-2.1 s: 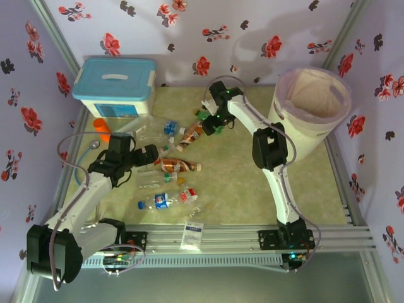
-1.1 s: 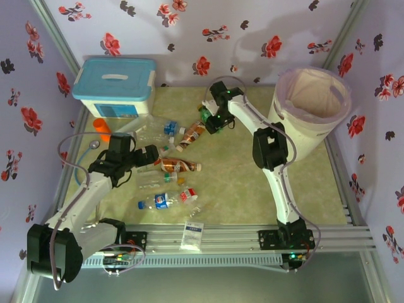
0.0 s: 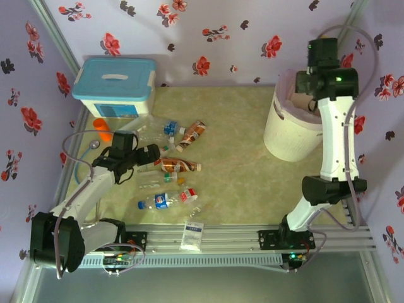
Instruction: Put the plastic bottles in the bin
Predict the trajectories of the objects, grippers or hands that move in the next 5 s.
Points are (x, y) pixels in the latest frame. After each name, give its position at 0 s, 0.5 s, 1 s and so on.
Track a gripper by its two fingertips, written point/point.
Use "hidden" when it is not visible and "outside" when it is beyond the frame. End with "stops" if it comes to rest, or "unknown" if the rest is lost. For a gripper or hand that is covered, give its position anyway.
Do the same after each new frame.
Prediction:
green plastic bottle: (318, 68) (314, 95) (313, 109) (310, 111) hidden hidden hidden hidden hidden hidden hidden
Pepsi bottle with blue cap: (160, 201) (160, 201) (160, 201) (160, 201) (160, 201) (160, 201) (161, 199) (162, 197) (164, 193) (166, 182) (174, 151)
red-label bottle with yellow cap: (189, 198) (189, 198) (189, 198) (189, 198) (189, 198) (189, 198) (194, 196) (206, 192) (213, 190) stops
robot's left gripper: (135, 157)/(155, 151) (135, 156)/(155, 150) (135, 159)/(155, 154) (134, 158)/(155, 152) (138, 146)/(158, 142) (153, 178)/(174, 178) (150, 206)/(165, 190) (158, 205)/(166, 189) (159, 199)/(166, 186) (163, 185)/(169, 175) (159, 135)/(166, 127)
robot's right gripper: (303, 83)/(321, 84) (305, 103)/(321, 106) (298, 107)/(320, 111) (302, 95)/(329, 100) (263, 90)/(290, 89) (254, 118)/(279, 117) (255, 116)/(280, 115) (256, 117)/(282, 116) (256, 117)/(282, 116) (253, 118)/(278, 117) (210, 136)/(227, 131)

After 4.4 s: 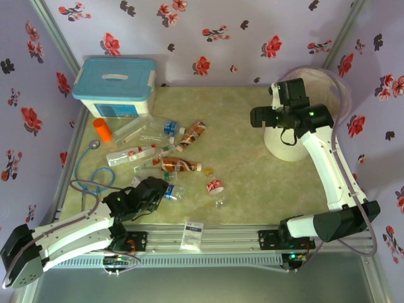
Pepsi bottle with blue cap: (164, 190) (172, 160) (179, 129) (186, 113) (229, 84) hidden hidden (301, 108) stops
red-label bottle with yellow cap: (215, 189) (216, 188) (216, 188) (217, 188) (217, 188) (217, 188) (217, 188) (217, 188) (217, 188) (222, 186) (219, 174)
robot's left gripper: (160, 195)/(165, 185) (162, 156)/(169, 148) (175, 121)/(182, 115) (179, 118)/(186, 111) (160, 114)/(170, 103) (177, 140)/(195, 134) (195, 177)/(214, 171) (200, 184)/(217, 176) (207, 186)/(224, 179) (214, 184)/(226, 178) (214, 172)/(223, 167)
robot's right gripper: (256, 117)/(281, 116) (224, 131)/(243, 126) (189, 133)/(204, 128) (185, 129)/(195, 127) (222, 99)/(234, 99) (307, 88)/(323, 91) (306, 106)/(321, 109) (300, 107)/(324, 111) (302, 95)/(330, 99) (297, 94)/(324, 98) (283, 90)/(309, 92)

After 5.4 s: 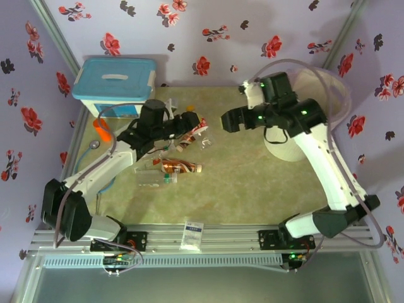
red-label bottle with yellow cap: (200, 128) (187, 128) (187, 126) (198, 120) (255, 93) (299, 81) (310, 96) (304, 106) hidden hidden hidden
robot's left gripper: (192, 126)/(200, 120) (181, 126)/(187, 120) (181, 125)/(186, 118) (178, 126)/(185, 113) (162, 132)/(172, 119) (152, 155)/(166, 142) (148, 173)/(161, 160) (151, 180)/(163, 166) (152, 183)/(161, 168) (150, 185)/(159, 168) (152, 186)/(159, 173)
robot's right gripper: (224, 121)/(244, 115) (187, 132)/(203, 126) (184, 133)/(196, 131) (186, 132)/(195, 130) (230, 100)/(240, 100) (298, 84)/(312, 87) (302, 101)/(315, 103) (294, 107)/(316, 110) (301, 90)/(329, 94) (289, 88)/(317, 91) (279, 98)/(305, 101)

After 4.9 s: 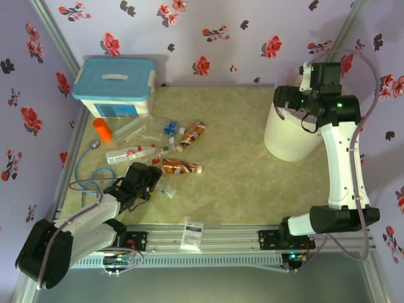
clear square bottle with green neck band: (158, 185) (159, 163) (160, 140) (168, 126) (177, 116) (194, 112) (256, 96) (318, 81) (317, 93) (317, 106) (317, 110)
robot's left gripper: (152, 186)/(159, 172) (152, 181)/(158, 169) (155, 141)/(163, 130) (169, 122)/(177, 112) (173, 119)/(179, 109) (164, 122)/(174, 108) (156, 146)/(169, 132) (158, 158)/(175, 148) (158, 161)/(178, 157) (161, 158)/(182, 162) (172, 162)/(189, 174)
robot's right gripper: (280, 96)/(306, 98) (275, 96)/(301, 99) (220, 110)/(240, 104) (183, 134)/(198, 131) (178, 133)/(186, 133) (189, 128)/(196, 127) (258, 88)/(269, 87) (314, 97)/(325, 99) (303, 107)/(319, 111) (301, 100)/(322, 106) (300, 88)/(320, 95)

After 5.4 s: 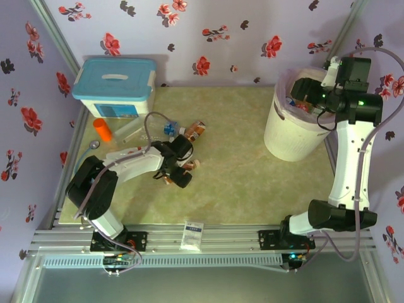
brown coffee bottle: (181, 172) (179, 170) (181, 144) (184, 124) (187, 121) (190, 121) (191, 121) (216, 103) (255, 94) (292, 99) (312, 105)
robot's left gripper: (167, 169)/(183, 181) (167, 174)/(178, 181) (173, 154)/(184, 159) (179, 139)/(191, 142) (185, 136)/(195, 138) (186, 135)/(196, 137) (189, 136)/(199, 139) (182, 135)/(200, 138) (164, 145)/(185, 143) (152, 151)/(172, 145) (137, 157)/(160, 152)
robot's right gripper: (297, 89)/(317, 97) (292, 89)/(313, 96) (244, 97)/(264, 96) (197, 111)/(210, 111) (184, 119)/(194, 119) (185, 117)/(192, 117) (184, 116)/(191, 116) (200, 99)/(207, 99) (286, 64)/(295, 66) (322, 78)/(331, 82) (311, 98)/(319, 101)

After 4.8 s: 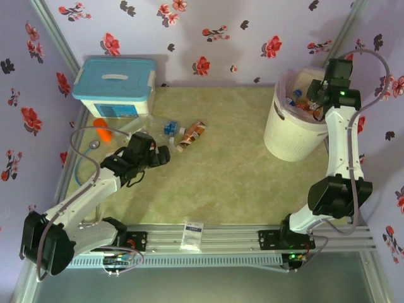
brown coffee bottle: (315, 102) (309, 109) (309, 109) (309, 109) hidden hidden hidden (311, 109) stops
brown coffee bottle: (191, 136) (191, 136) (191, 136) (191, 136) (191, 136) (192, 136) (194, 133) (189, 117) (187, 124) (187, 127) (188, 127)
robot's left gripper: (142, 158)/(164, 152) (135, 158)/(159, 153) (136, 158)/(159, 156) (141, 147)/(164, 152) (173, 137)/(189, 143) (181, 143)/(191, 147) (186, 141)/(192, 143) (185, 129)/(192, 131) (182, 141)/(188, 142) (185, 139)/(190, 140) (188, 139)/(193, 140)
robot's right gripper: (315, 91)/(324, 94) (304, 104)/(317, 109) (304, 94)/(326, 102) (296, 80)/(321, 88) (288, 87)/(311, 95) (287, 89)/(311, 97) (280, 92)/(303, 98) (221, 97)/(242, 98) (183, 107)/(200, 111) (180, 117)/(195, 122) (184, 120)/(193, 124)

